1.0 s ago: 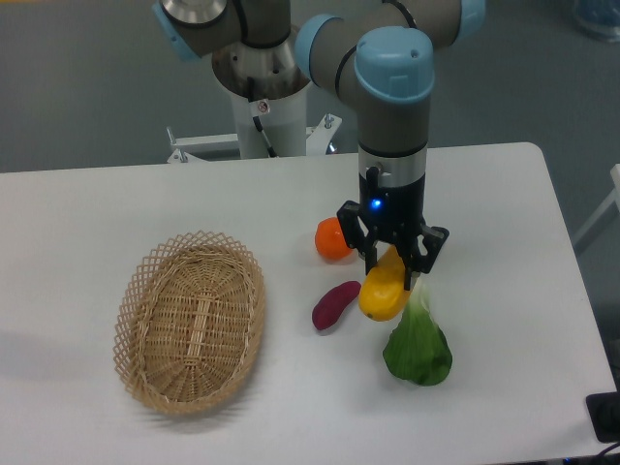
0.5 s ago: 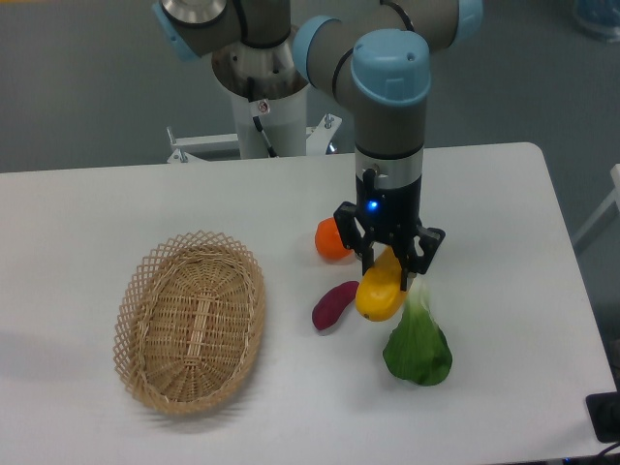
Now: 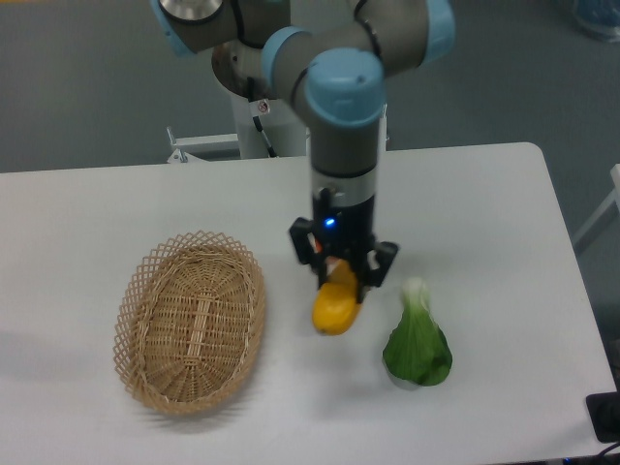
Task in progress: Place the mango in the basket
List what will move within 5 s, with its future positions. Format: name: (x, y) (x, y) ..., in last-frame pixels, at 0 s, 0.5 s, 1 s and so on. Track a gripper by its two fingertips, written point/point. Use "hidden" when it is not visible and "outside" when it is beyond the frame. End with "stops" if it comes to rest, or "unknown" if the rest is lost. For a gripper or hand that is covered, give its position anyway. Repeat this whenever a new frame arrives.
yellow mango: (338, 298) (236, 332) (195, 332) (182, 329) stops
gripper: (358, 296)/(326, 286) (255, 331)/(225, 322) (202, 335)/(176, 323) (191, 334)/(166, 321) (191, 333)/(166, 320) (202, 337)/(156, 314) (204, 340)/(158, 318) (268, 328)/(216, 311) (371, 282)/(319, 260) (435, 229)/(383, 205) (445, 224)/(391, 200)

